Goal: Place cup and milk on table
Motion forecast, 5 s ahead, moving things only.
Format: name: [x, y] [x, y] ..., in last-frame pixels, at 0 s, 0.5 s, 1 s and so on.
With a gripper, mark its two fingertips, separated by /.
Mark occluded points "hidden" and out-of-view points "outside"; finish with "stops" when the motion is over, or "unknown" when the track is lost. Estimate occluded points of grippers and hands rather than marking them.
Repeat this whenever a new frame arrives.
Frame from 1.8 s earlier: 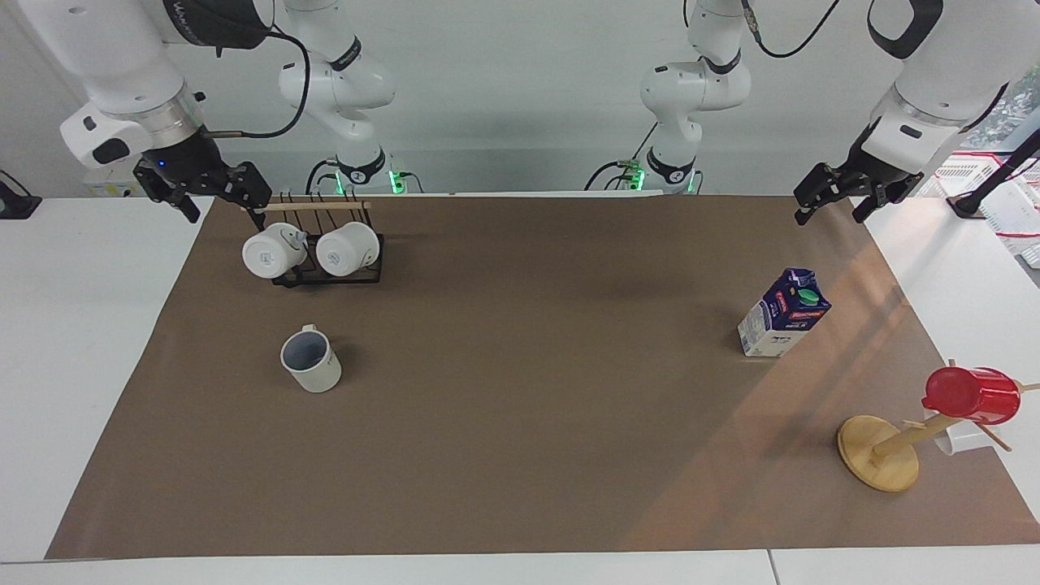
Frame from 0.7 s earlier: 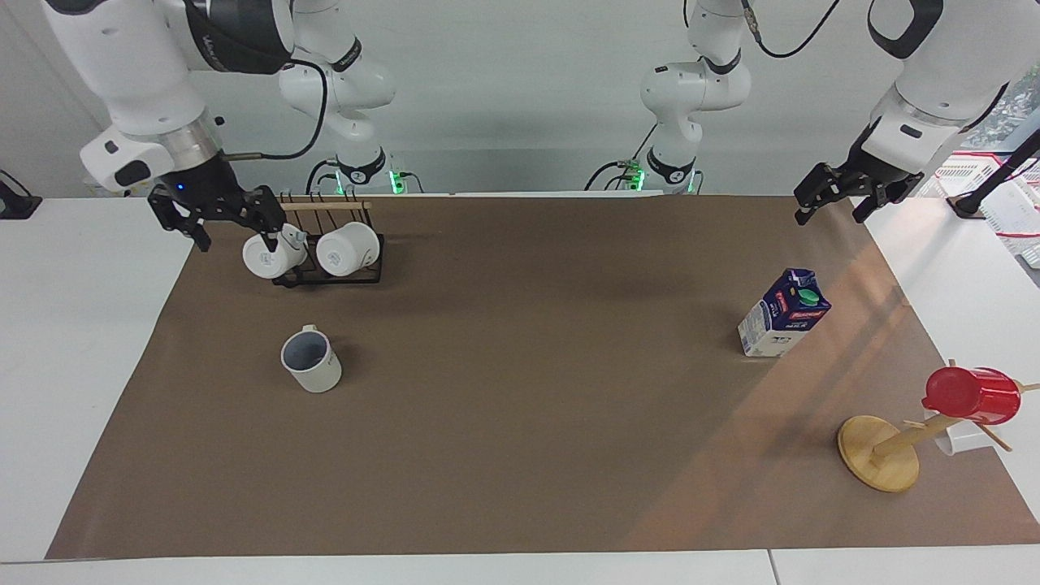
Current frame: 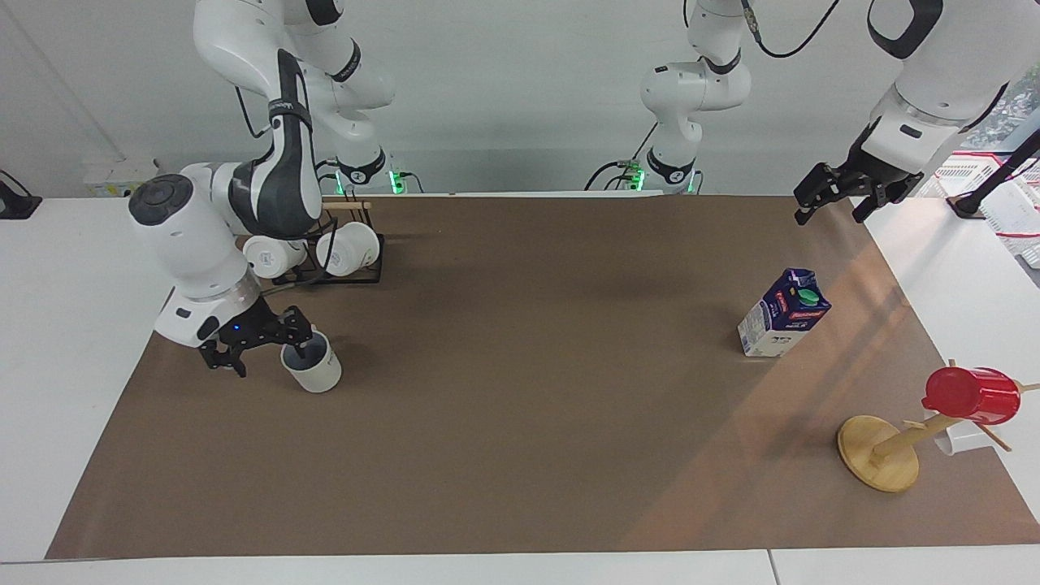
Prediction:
white mug with dark interior: [310, 359] [310, 359] [310, 359] [334, 356] [412, 345] [476, 340] stops
left gripper: [242, 375]/[304, 356] [259, 377]/[309, 357] [281, 373]/[298, 364] [308, 366]/[316, 361] [387, 350]/[396, 346] [454, 344]/[462, 341] [461, 350]/[469, 346] [453, 354]/[477, 346] [375, 333]/[424, 329] [284, 291]/[347, 293] [217, 238]/[281, 243]
right gripper: [800, 223]/[858, 221] [800, 223]/[858, 221] [800, 223]/[858, 221] [800, 223]/[858, 221] [800, 223]/[858, 221] [800, 223]/[858, 221] [800, 223]/[858, 221] [795, 234]/[852, 233] [784, 262]/[838, 261] [776, 284]/[820, 284] [783, 291]/[809, 292]

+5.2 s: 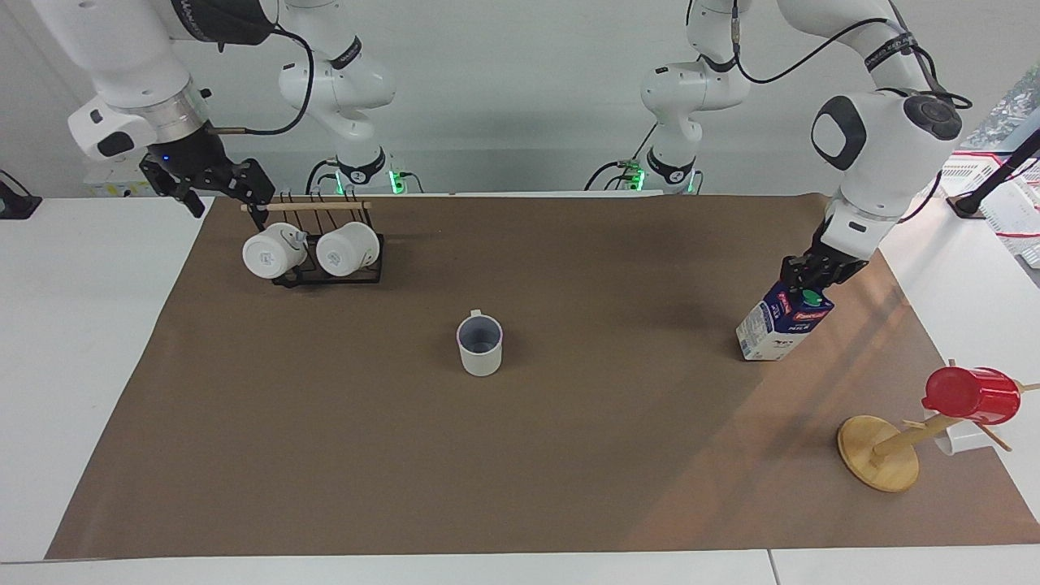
blue and white milk carton: [783, 318] [716, 318] [610, 330] [553, 338] [546, 333] stops
left gripper: [198, 216]/[263, 223] [209, 220]/[272, 224] [214, 220]/[278, 222] stops
right gripper: [791, 291]/[808, 292] [720, 286]/[736, 287] [610, 294]/[625, 296] [547, 304]/[563, 304] [536, 301]/[555, 301] [523, 303]/[566, 299] [555, 292]/[609, 282] [676, 278]/[729, 265] [775, 256]/[828, 250] [803, 223]/[858, 220] [798, 226]/[851, 221]

